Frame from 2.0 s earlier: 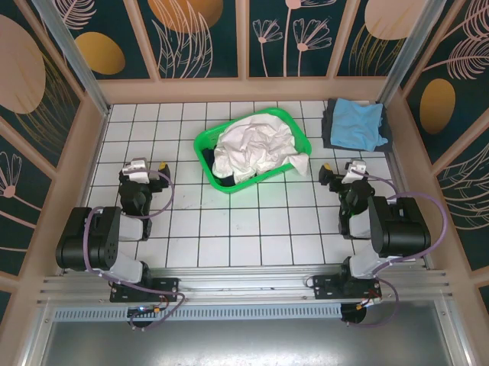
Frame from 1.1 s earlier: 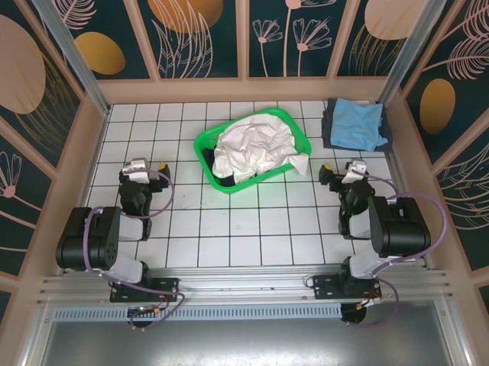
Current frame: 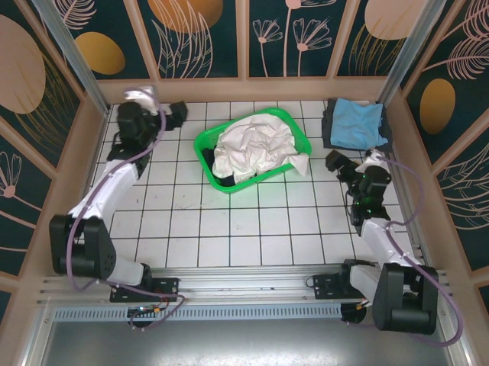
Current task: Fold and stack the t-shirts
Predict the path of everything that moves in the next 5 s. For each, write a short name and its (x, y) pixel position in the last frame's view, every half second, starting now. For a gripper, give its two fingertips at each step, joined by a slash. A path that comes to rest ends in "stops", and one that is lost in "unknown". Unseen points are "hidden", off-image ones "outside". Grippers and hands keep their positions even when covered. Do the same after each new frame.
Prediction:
green plastic basket: (253, 149) (253, 149) (253, 149) (245, 146) (236, 143) (235, 142) (233, 141) (231, 139) (230, 139) (222, 139) (182, 139)
white t-shirt with black print: (256, 147) (256, 147) (256, 147) (247, 144) (239, 140) (237, 140) (236, 139) (233, 137) (232, 136) (225, 137) (186, 137)
dark navy garment: (244, 156) (244, 156) (244, 156) (239, 154) (233, 152) (232, 152) (231, 151) (228, 149) (228, 148) (220, 148) (182, 148)
robot's left gripper: (154, 104)/(180, 102) (192, 123)/(215, 129) (204, 129)/(217, 135) (200, 144)/(205, 146) (178, 138)/(192, 140) (259, 155)/(270, 160) (265, 161)/(270, 163) (259, 159)/(269, 163) (252, 156)/(263, 161) (252, 161)/(255, 162) (210, 161)/(213, 162)
robot's right gripper: (334, 151)/(353, 162) (314, 166)/(334, 174) (312, 169)/(333, 176) stops

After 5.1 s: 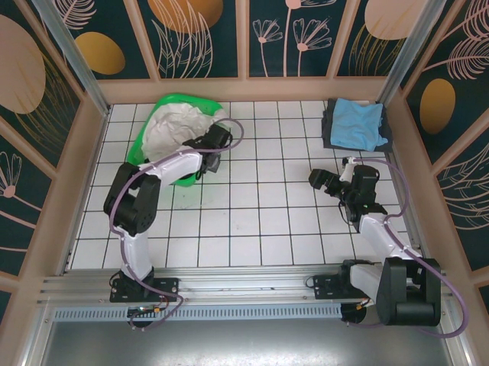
green plastic basket: (174, 140) (140, 138) (129, 137) stops
white t-shirt with black print: (179, 137) (144, 136) (133, 136) (134, 136) (134, 136) (135, 136) (135, 136) (138, 121) (171, 101) (262, 122) (261, 133)
dark navy garment: (174, 148) (144, 144) (134, 143) stops
robot's left gripper: (200, 158)/(203, 159) (165, 150)/(168, 151) (150, 144)/(171, 147) (141, 126)/(169, 124) (118, 132)/(143, 122) (119, 135)/(140, 125) (133, 137)/(138, 135) (114, 96)/(116, 95) (191, 48)/(192, 48) (219, 96)/(225, 95) (206, 143)/(223, 140)
robot's right gripper: (313, 173)/(334, 180) (314, 174)/(335, 181) (315, 175)/(335, 182) (315, 175)/(335, 182) (315, 175)/(335, 182) (314, 176)/(335, 183) (314, 176)/(334, 183) (313, 176)/(333, 183) (309, 169)/(326, 175) (306, 163)/(324, 168) (299, 172)/(316, 177)

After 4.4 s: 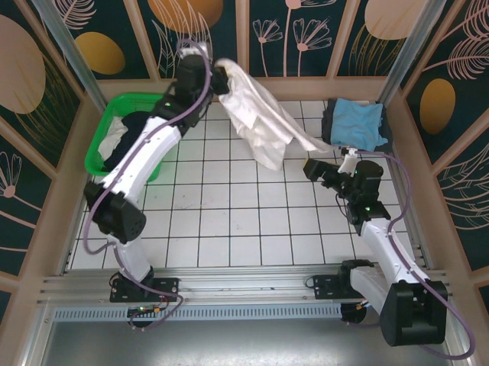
white t-shirt with black print: (262, 120) (261, 131) (260, 143) (259, 145) (258, 144) (271, 144) (259, 166) (252, 179) (252, 178) stops
robot's left gripper: (218, 71)/(219, 70) (206, 133)/(224, 129) (218, 158)/(231, 156) (227, 159)/(227, 158) (221, 128)/(222, 128) (179, 86)/(179, 86) (189, 116)/(208, 113) (167, 180)/(191, 172) (168, 206)/(188, 197) (186, 202)/(186, 202) (175, 203)/(190, 196)
robot's right gripper: (306, 161)/(324, 164) (304, 174)/(322, 180) (258, 165)/(275, 164) (272, 167)/(273, 167) (292, 133)/(292, 133) (368, 97)/(369, 97) (326, 134)/(338, 137) (324, 178)/(347, 193) (319, 206)/(339, 225) (321, 212)/(324, 215) (321, 192)/(321, 192)

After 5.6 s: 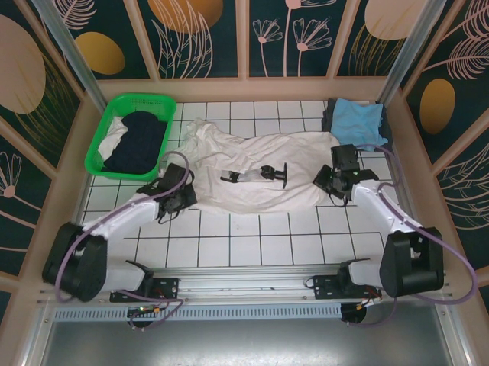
white t-shirt with black print: (252, 172) (249, 145) (252, 141) (238, 85) (250, 139) (251, 168) (251, 172) (251, 174) (250, 179) (248, 184) (248, 184)
robot's left gripper: (187, 198)/(188, 198) (159, 115)/(159, 115) (160, 51)/(160, 51) (144, 28)/(145, 28) (185, 182)/(185, 182) (176, 195)/(188, 189) (198, 169)/(208, 165) (186, 193)/(197, 189) (178, 193)/(193, 188) (188, 220)/(203, 216) (192, 236)/(202, 234)
robot's right gripper: (321, 182)/(322, 183) (344, 108)/(344, 108) (347, 77)/(347, 77) (347, 59)/(347, 59) (328, 171)/(328, 172) (336, 186)/(340, 189) (298, 174)/(308, 178) (296, 198)/(310, 206) (303, 199)/(320, 209) (327, 202)/(342, 225) (335, 216)/(344, 238)

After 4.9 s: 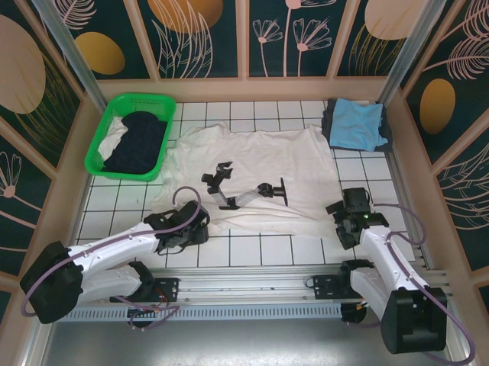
white t-shirt with black print: (248, 184) (248, 183) (251, 180) (251, 180) (251, 180) (251, 180) (251, 180) (251, 172) stops
robot's left gripper: (192, 235)/(203, 233) (197, 229)/(198, 229) (193, 191)/(194, 191) (186, 187)/(186, 186) (188, 183)/(188, 183) (188, 181)/(189, 181) (186, 179)/(186, 179) (185, 173)/(186, 173) (183, 199)/(183, 199) (182, 190)/(182, 190) (184, 168)/(184, 168)
robot's right gripper: (333, 213)/(344, 237) (336, 214)/(341, 227) (338, 208)/(343, 221) (333, 219)/(341, 234) (331, 219)/(341, 234) (327, 230)/(339, 243) (331, 237)/(331, 237) (338, 204)/(338, 204) (337, 203)/(338, 204) (332, 199)/(332, 199) (331, 176)/(331, 176)

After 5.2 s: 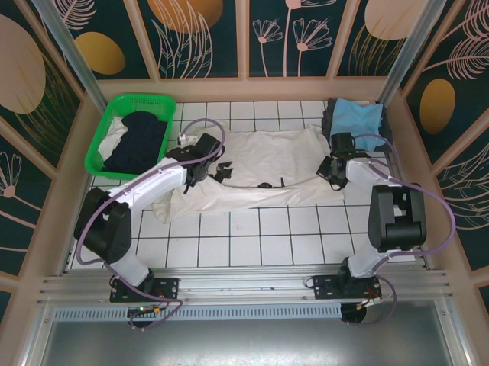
robot's left gripper: (183, 165)/(183, 165) (182, 159)/(190, 159) (169, 187)/(191, 185) (179, 207)/(182, 206) (175, 200)/(176, 200) (169, 208)/(169, 208) (163, 199)/(180, 196) (192, 192)/(208, 190) (201, 193)/(212, 192) (207, 191)/(207, 191) (199, 177)/(200, 177)
robot's right gripper: (327, 176)/(328, 176) (326, 166)/(335, 170) (321, 190)/(335, 196) (337, 199)/(340, 200) (345, 198)/(345, 198) (345, 208)/(345, 208) (339, 177)/(349, 187) (328, 174)/(337, 179) (333, 178)/(337, 179) (336, 179)/(336, 179) (338, 173)/(338, 173)

